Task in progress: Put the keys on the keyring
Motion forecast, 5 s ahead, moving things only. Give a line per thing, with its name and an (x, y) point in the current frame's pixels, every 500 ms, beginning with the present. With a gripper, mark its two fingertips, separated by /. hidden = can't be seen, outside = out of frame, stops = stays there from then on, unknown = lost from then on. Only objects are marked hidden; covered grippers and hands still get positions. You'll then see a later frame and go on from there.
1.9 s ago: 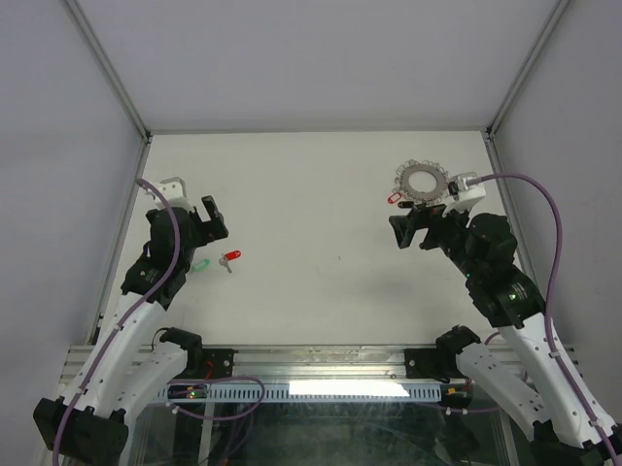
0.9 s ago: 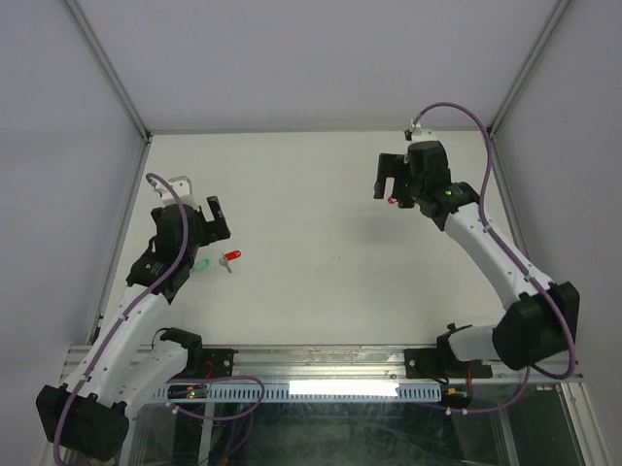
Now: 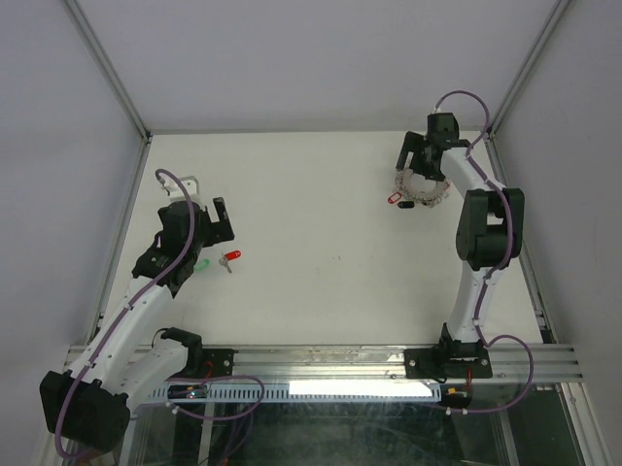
metal keyring disc with tagged keys: (422, 183) (422, 184) (420, 188) (398, 211) (377, 241) (360, 272) (357, 280) stops
robot's right gripper: (400, 169)/(426, 176) (396, 184)/(423, 190) (392, 187)/(418, 193) (366, 209)/(392, 212) (350, 250)/(377, 252) (320, 274)/(348, 271) (335, 286)/(354, 276) (329, 287)/(347, 277) (329, 286)/(342, 279) (326, 283)/(341, 277) (329, 279)/(342, 275)

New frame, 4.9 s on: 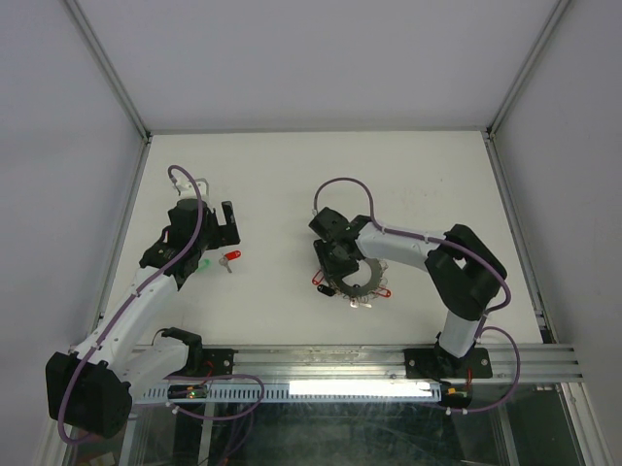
metal keyring disc with tagged keys: (356, 278) (357, 278) (360, 273) (364, 268) (365, 266) (365, 266) (365, 266) (364, 265) (364, 263) (367, 260) (368, 258)
robot's left gripper: (200, 233)/(235, 228) (200, 233)/(235, 228) (200, 233)/(235, 229) (200, 233)/(235, 229) (208, 228)/(242, 225) (211, 229)/(245, 227) (211, 229)/(245, 227) (211, 229)/(245, 227) (216, 229)/(249, 227) (263, 238)/(294, 246) (295, 248)/(325, 263)
robot's right gripper: (329, 279)/(342, 275) (329, 280)/(342, 274) (329, 279)/(337, 276) (335, 263)/(342, 261) (343, 257)/(351, 256) (339, 269)/(346, 266) (337, 263)/(346, 259) (340, 263)/(343, 261) (342, 259)/(342, 259) (347, 241)/(347, 241) (351, 241)/(351, 241)

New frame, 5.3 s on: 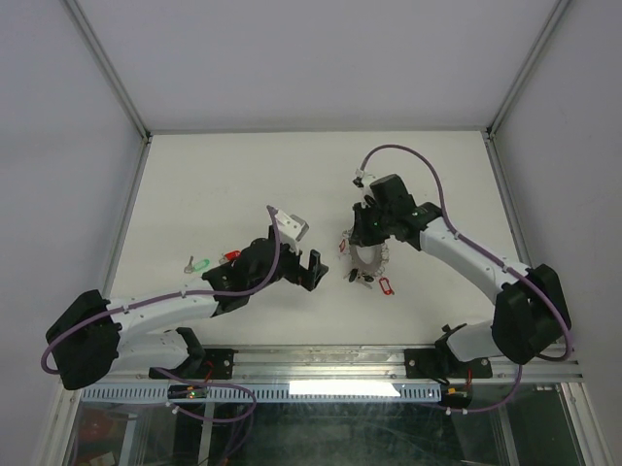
metal keyring disc with tagged keys: (366, 259) (356, 258) (349, 258) (346, 261) (342, 263) (340, 265) (339, 267) (338, 268) (337, 271) (337, 280) (336, 289)
robot's left gripper: (300, 249)/(327, 267) (302, 259)/(323, 285) (313, 265)/(322, 287) (332, 267)/(336, 278) (334, 265)/(338, 277) (333, 261)/(338, 279) (333, 264)/(338, 281) (336, 265)/(340, 280) (338, 269)/(340, 276) (339, 271)/(340, 272) (335, 276)/(336, 277)
robot's right gripper: (351, 241)/(351, 241) (346, 244)/(346, 244) (345, 248)/(345, 248) (343, 252)/(343, 252) (342, 253)/(342, 253) (342, 254)/(342, 254) (342, 257)/(342, 257) (341, 257)/(341, 257) (341, 258)/(341, 258) (341, 259)/(341, 259) (342, 256)/(348, 251)

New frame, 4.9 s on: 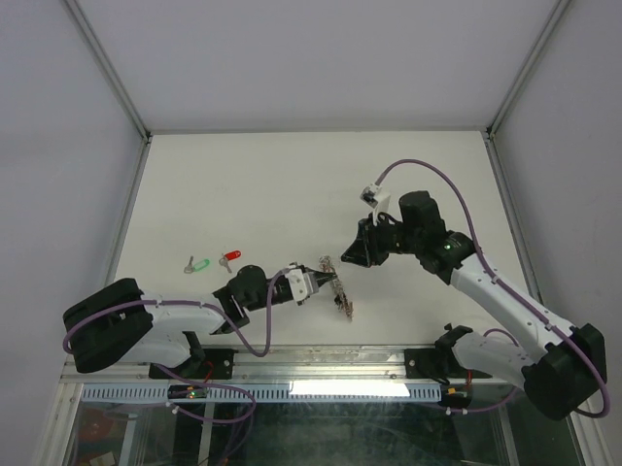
metal keyring disc with tagged keys: (337, 288) (330, 290) (327, 285) (322, 294) (327, 307) (327, 307) (327, 306) (328, 308) (328, 308) (328, 310) (320, 312)
robot's left gripper: (337, 274)/(337, 275) (331, 277)/(332, 279) (326, 272)/(326, 273) (322, 282)/(323, 283) (326, 295)/(326, 296) (327, 297)/(327, 298) (328, 294)/(328, 295) (328, 293)/(329, 296) (326, 287)/(328, 298) (324, 290)/(326, 301) (324, 283)/(326, 294)
robot's right gripper: (342, 257)/(346, 254) (345, 251)/(353, 242) (348, 252)/(354, 238) (340, 294)/(339, 285) (329, 300)/(328, 291) (327, 300)/(326, 294) (327, 296)/(327, 296) (328, 297)/(328, 297) stops

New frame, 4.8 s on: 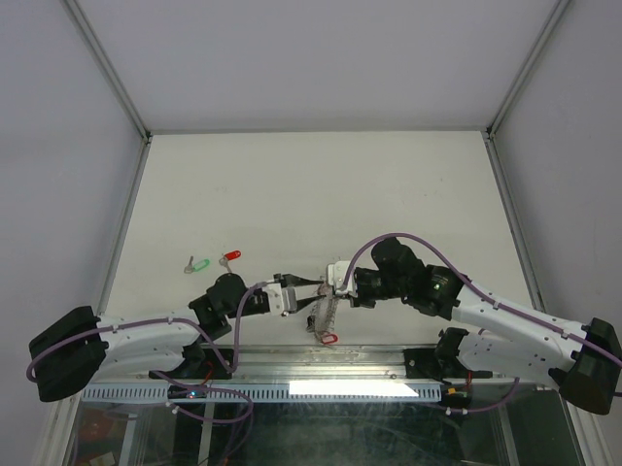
metal keyring disc with tagged keys: (326, 311) (309, 315) (309, 315) (309, 315) (309, 315) (308, 315) (309, 310) (312, 290) (320, 274) (325, 272) (326, 271)
robot's left gripper: (324, 283)/(326, 294) (318, 273)/(323, 285) (281, 246)/(299, 256) (249, 231)/(270, 232) (241, 232)/(263, 233) (239, 233)/(262, 233) (239, 233)/(262, 233) (239, 233)/(263, 234) (261, 246)/(282, 250) (287, 278)/(297, 282) (295, 275)/(305, 278)
robot's right gripper: (333, 296)/(333, 296) (334, 291)/(335, 289) (326, 288)/(332, 279) (307, 300)/(309, 288) (291, 302)/(290, 291) (290, 339)/(295, 318) (298, 332)/(306, 315) (320, 296)/(329, 286) (326, 270)/(334, 262) stops

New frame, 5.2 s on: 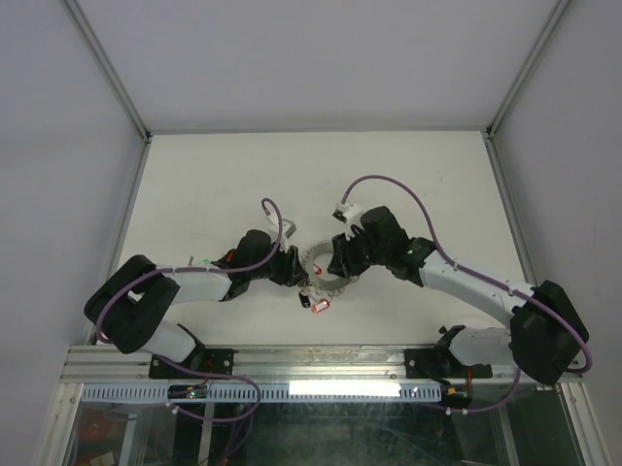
metal keyring disc with tagged keys: (327, 271) (328, 268) (331, 267) (335, 267) (335, 269) (336, 274) (351, 286) stops
robot's left gripper: (298, 271)/(307, 274) (304, 271)/(305, 272) (309, 266)/(310, 266) (319, 265)/(319, 266) (323, 257)/(323, 258) (321, 266)/(321, 267) (328, 280)/(332, 291) (318, 281)/(322, 289) (326, 280)/(328, 286) stops
robot's right gripper: (329, 269)/(336, 264) (329, 270)/(337, 265) (333, 265)/(340, 259) (337, 258)/(346, 246) (339, 269)/(345, 255) (344, 259)/(350, 251) (345, 256)/(354, 248) (347, 257)/(355, 250) stops

